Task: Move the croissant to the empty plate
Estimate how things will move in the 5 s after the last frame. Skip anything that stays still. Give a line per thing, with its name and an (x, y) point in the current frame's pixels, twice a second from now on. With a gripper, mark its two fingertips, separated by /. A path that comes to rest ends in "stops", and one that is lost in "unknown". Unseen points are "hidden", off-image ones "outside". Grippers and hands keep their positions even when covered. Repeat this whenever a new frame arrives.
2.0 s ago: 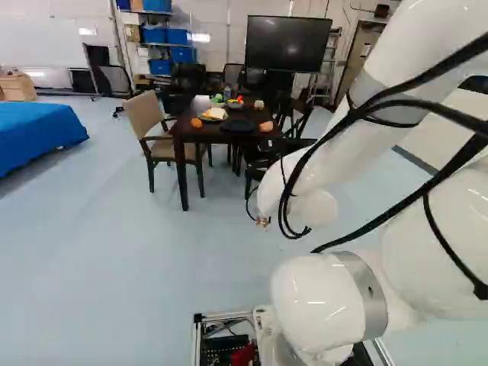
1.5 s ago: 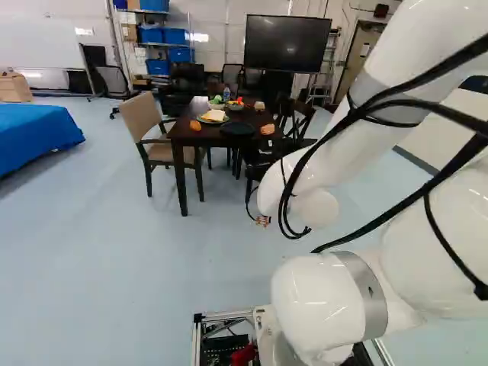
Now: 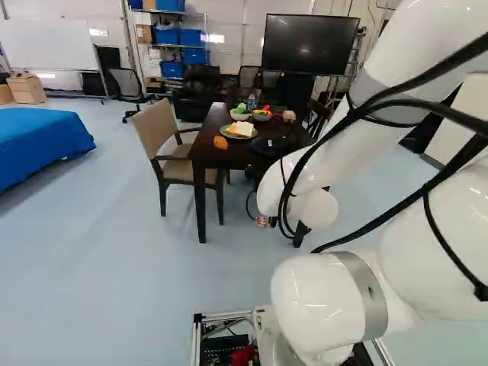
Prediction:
golden-brown croissant: (220, 142) (224, 151) (227, 160) (229, 165) (230, 168) stops
robot's right gripper: (252, 168)/(285, 168) (252, 168)/(285, 168) (252, 168)/(285, 168) (252, 168)/(285, 168) (252, 168)/(285, 168) (252, 168)/(285, 167) (248, 164)/(280, 164) (240, 163)/(271, 162) (232, 162)/(262, 160) (224, 162)/(254, 159) (219, 161)/(248, 158)

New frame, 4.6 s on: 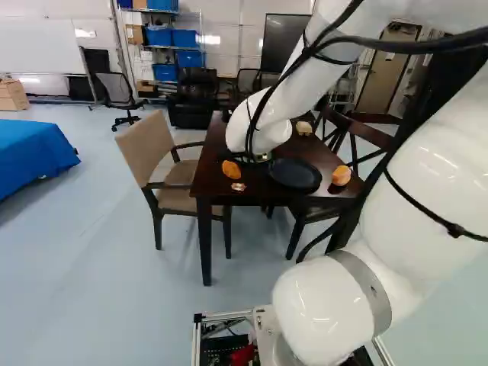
robot's right gripper: (223, 162)/(253, 159) (218, 161)/(248, 157) (218, 168)/(247, 164) (216, 172)/(245, 168) (218, 175)/(246, 170) (218, 174)/(246, 170) (219, 174)/(244, 170) (222, 174)/(241, 171) stops

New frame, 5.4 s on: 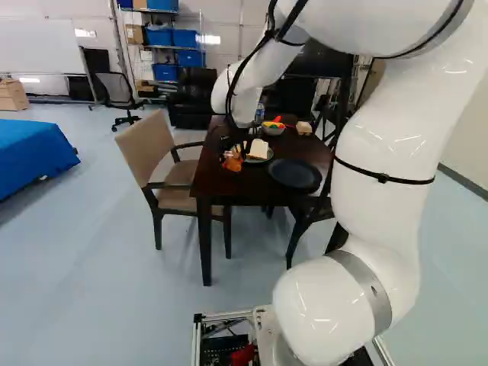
golden-brown croissant: (233, 163) (243, 156) (255, 150) (266, 149) (276, 153) (285, 157) (293, 161) (296, 168) (297, 172) stops
robot's right gripper: (225, 166)/(240, 164) (236, 158)/(251, 156) (247, 150)/(262, 150) (258, 150)/(274, 150) (271, 152)/(286, 153) (281, 156)/(297, 157) (284, 162)/(300, 164) (286, 166)/(302, 168) (290, 172)/(305, 174) (284, 169)/(314, 173) (285, 163)/(315, 168)

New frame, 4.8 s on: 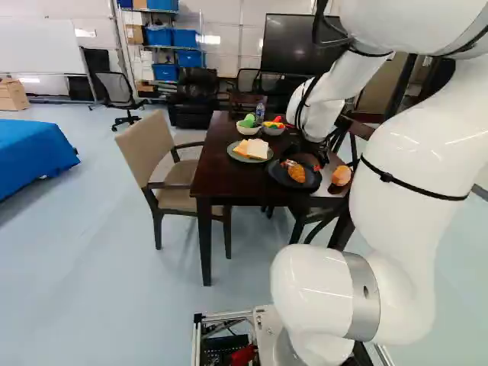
robot's right gripper: (284, 166)/(314, 170) (285, 161)/(316, 166) (286, 157)/(317, 162) (286, 152)/(319, 156) (287, 148)/(320, 153) (286, 149)/(319, 153) (283, 150)/(316, 154) (278, 152)/(310, 156) (271, 156)/(302, 158) (264, 160)/(295, 161) (258, 163)/(289, 164)

